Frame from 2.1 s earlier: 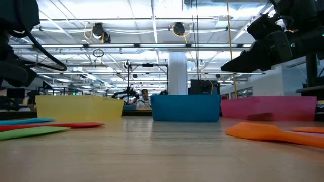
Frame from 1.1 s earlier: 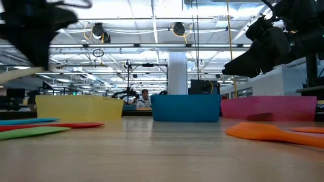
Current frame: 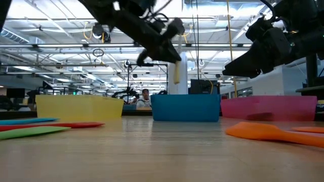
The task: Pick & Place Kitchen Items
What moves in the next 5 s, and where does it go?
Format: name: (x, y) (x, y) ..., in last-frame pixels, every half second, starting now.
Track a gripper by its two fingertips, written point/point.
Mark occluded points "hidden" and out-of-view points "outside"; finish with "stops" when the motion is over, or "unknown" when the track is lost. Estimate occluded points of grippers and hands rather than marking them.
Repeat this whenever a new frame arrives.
robot's left gripper: (179, 60)/(180, 59) (175, 93)/(178, 92) (171, 97)/(174, 97) (169, 101)/(173, 101) (175, 82)/(179, 80) (149, 66)/(153, 64) (70, 66)/(76, 66) (6, 82)/(18, 91) (40, 89)/(55, 96) (32, 119)/(47, 125) (35, 121)/(47, 126)
robot's right gripper: (223, 70)/(221, 74) (224, 74)/(222, 78) stops

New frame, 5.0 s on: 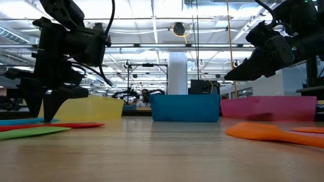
blue spatula: (24, 121) (24, 121) (23, 121) (25, 121) (30, 119) (37, 118) (45, 119) (43, 118) (43, 97) (55, 87) (75, 86)
robot's left gripper: (35, 121)/(47, 126) (26, 121)/(40, 127) (21, 121)/(39, 126) (37, 122)/(54, 122) (53, 119)/(54, 119) (62, 117)/(64, 116) (65, 122)/(69, 121) (56, 122)/(59, 122) (52, 111)/(53, 111) (98, 65)/(99, 65) (101, 81)/(102, 81)

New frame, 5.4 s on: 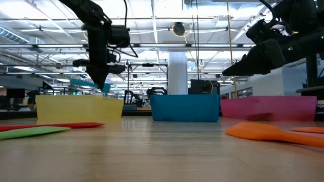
robot's left gripper: (101, 89)/(102, 89) (97, 107)/(98, 107) (95, 107)/(100, 108) (110, 75)/(114, 74) (105, 60)/(110, 55) (84, 98)/(91, 97) (76, 124)/(83, 128) (78, 121)/(84, 126) (78, 124)/(80, 126) (81, 124)/(81, 124) (79, 108)/(79, 108)
robot's right gripper: (222, 73)/(221, 75) (222, 75)/(222, 77) (225, 81)/(224, 82) (225, 81)/(224, 82) (225, 82)/(225, 83) stops

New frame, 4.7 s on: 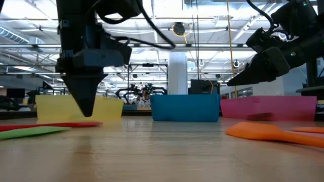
red spatula: (47, 125) (47, 125) (47, 125) (45, 125) (42, 125) (43, 125) (46, 122) (50, 118) (53, 72) (78, 61) (86, 68)
robot's left gripper: (86, 115)/(87, 115) (80, 108)/(81, 109) (75, 120)/(80, 126) (74, 122)/(79, 127) (77, 106)/(83, 109) (75, 118)/(81, 122) (80, 125)/(87, 127) (85, 126)/(87, 126) (91, 81)/(92, 81) (104, 66)/(105, 66) (105, 73)/(106, 74)

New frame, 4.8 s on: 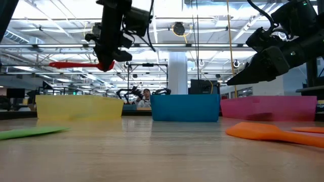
red spatula: (82, 65) (91, 72) (78, 89) (72, 96) (74, 112) (75, 116) stops
robot's left gripper: (101, 70)/(102, 71) (107, 75)/(108, 76) (97, 93)/(98, 94) (90, 102)/(91, 102) (88, 101)/(91, 103) (89, 101)/(92, 103) (100, 73)/(104, 74) (131, 40)/(134, 38) (152, 47)/(156, 44) (171, 67)/(175, 65) (177, 61)/(182, 58)
robot's right gripper: (226, 83)/(225, 84) (226, 83)/(225, 84) (226, 83)/(225, 84) (226, 83)/(225, 84) (226, 83)/(225, 85) (227, 85)/(226, 86) (231, 84)/(229, 87) (236, 76)/(231, 79) (243, 84)/(237, 87) (232, 66)/(228, 72) (246, 98)/(242, 99)

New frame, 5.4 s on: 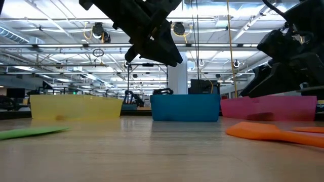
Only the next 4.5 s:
orange spatula: (312, 130) (312, 130) (312, 130) (312, 130) (312, 130) (312, 130) (312, 130) (312, 129) (312, 127) (314, 120)
robot's left gripper: (177, 63)/(181, 60) (176, 59)/(180, 55) (175, 56)/(179, 52) (175, 55)/(179, 53) (176, 56)/(179, 54) (177, 59)/(179, 58) stops
robot's right gripper: (245, 96)/(239, 95) (245, 96)/(239, 95) (247, 98)/(241, 98) (267, 72)/(253, 79) (278, 46)/(259, 56) (317, 129)/(302, 127) outside/(310, 125) outside/(312, 141) outside/(314, 143) outside/(323, 143)

